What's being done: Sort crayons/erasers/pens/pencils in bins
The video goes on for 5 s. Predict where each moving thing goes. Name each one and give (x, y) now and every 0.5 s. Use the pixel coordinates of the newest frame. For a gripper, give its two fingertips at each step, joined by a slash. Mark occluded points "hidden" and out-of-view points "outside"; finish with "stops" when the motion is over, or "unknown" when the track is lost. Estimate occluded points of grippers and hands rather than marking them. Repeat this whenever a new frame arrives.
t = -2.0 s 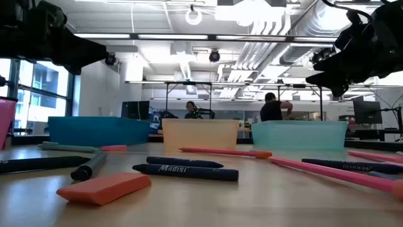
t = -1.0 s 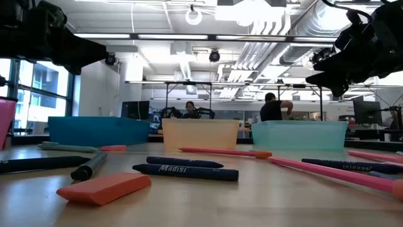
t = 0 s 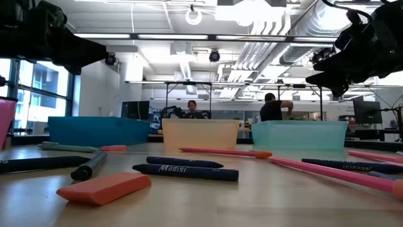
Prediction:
robot's left gripper: (110, 55)/(107, 51) (110, 55)/(107, 50) (110, 55)/(107, 51) (110, 52)/(107, 47) (110, 52)/(107, 47) (110, 57)/(109, 51) (109, 35)/(107, 28) (113, 51)/(112, 43) (103, 69)/(97, 60) (102, 72)/(96, 64) (76, 102)/(65, 98)

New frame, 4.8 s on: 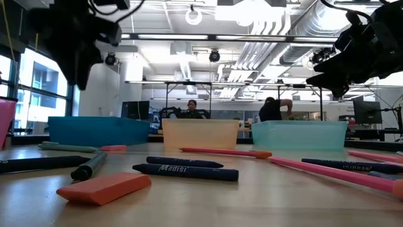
grey pen: (69, 148) (69, 148) (69, 148) (69, 148) (69, 148) (69, 148) (73, 144) (79, 140) (84, 135) (96, 120) (109, 103)
robot's left gripper: (82, 93)/(73, 89) (74, 115)/(59, 113) (63, 132)/(45, 132) (68, 139)/(52, 140) (66, 144)/(52, 146) (62, 152)/(49, 154) (62, 153)/(56, 154) (61, 152)/(60, 152) (66, 142)/(65, 142) (98, 106)/(98, 105) (121, 86)/(121, 86)

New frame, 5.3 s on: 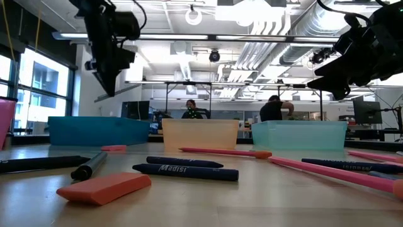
robot's left gripper: (111, 95)/(111, 95) (102, 113)/(102, 113) (98, 126)/(98, 126) (97, 127)/(98, 128) (106, 119)/(108, 119) (135, 85)/(137, 84) (154, 80)/(155, 78) (166, 80)/(166, 78) (137, 93)/(138, 93) (123, 98)/(125, 98) (122, 97)/(124, 98)
robot's right gripper: (314, 76)/(307, 86) (314, 76)/(307, 86) (314, 76)/(307, 86) (314, 76)/(307, 85) (310, 52)/(302, 63) (311, 23)/(302, 38) (309, 38)/(306, 55) (304, 60)/(307, 77) (282, 60)/(287, 75) (266, 75)/(273, 83) (261, 99)/(267, 102)

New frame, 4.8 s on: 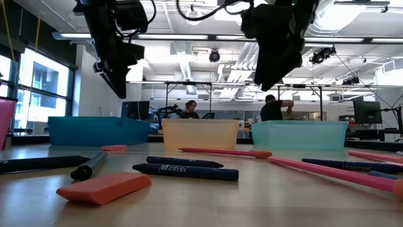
pink pencil with orange cap eraser: (226, 152) (226, 152) (226, 152) (226, 152) (227, 151) (230, 141) (235, 116) (248, 74) (266, 73) (273, 89) (279, 111)
robot's left gripper: (122, 97)/(124, 98) (122, 97)/(124, 98) (122, 97)/(124, 98) (122, 97)/(124, 98) (122, 97)/(124, 98) (122, 97)/(124, 98) (122, 97)/(124, 98) (122, 97)/(124, 98) (125, 96)/(127, 97) (129, 95)/(131, 96) (131, 94)/(133, 95)
robot's right gripper: (257, 87)/(263, 92) (265, 120)/(270, 121) (259, 149)/(268, 147) (255, 161)/(266, 157) (263, 166)/(268, 164) (265, 159)/(266, 159) (265, 120)/(265, 120) (270, 71)/(270, 70) (294, 84)/(294, 84) (286, 96)/(287, 96) (296, 118)/(297, 118)

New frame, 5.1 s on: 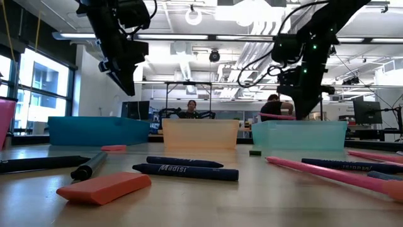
pink pencil with orange cap eraser: (343, 177) (337, 182) stops
robot's left gripper: (131, 94)/(133, 95) (131, 94)/(133, 95) (131, 95)/(133, 95) (131, 95)/(133, 95) (128, 95)/(131, 96) (128, 96)/(135, 93) (120, 95)/(130, 90) (113, 118)/(125, 115) (107, 137)/(121, 138) (108, 147)/(122, 149) (110, 151)/(123, 152)
robot's right gripper: (299, 120)/(300, 120) (307, 124)/(308, 124) (308, 133)/(310, 133) (307, 133)/(310, 133) (300, 122)/(305, 122) (297, 106)/(301, 106) stops

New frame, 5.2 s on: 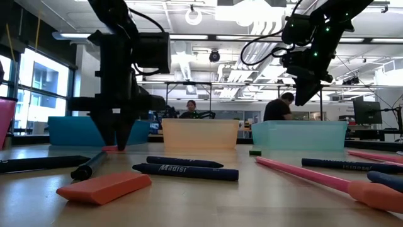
pink eraser: (114, 148) (116, 147) (118, 126) (113, 103) hidden hidden hidden hidden hidden hidden hidden
robot's left gripper: (113, 151)/(121, 152) (115, 150)/(119, 151) (125, 130)/(128, 130) (77, 90)/(79, 90) outside outside outside outside outside (3, 50)/(14, 45) (79, 60)/(88, 59)
robot's right gripper: (297, 105)/(300, 105) (297, 105)/(300, 105) (297, 105)/(300, 105) (296, 105)/(299, 105) (294, 104)/(298, 104) (285, 100)/(289, 101) (278, 96)/(280, 96) (264, 85)/(265, 85) stops

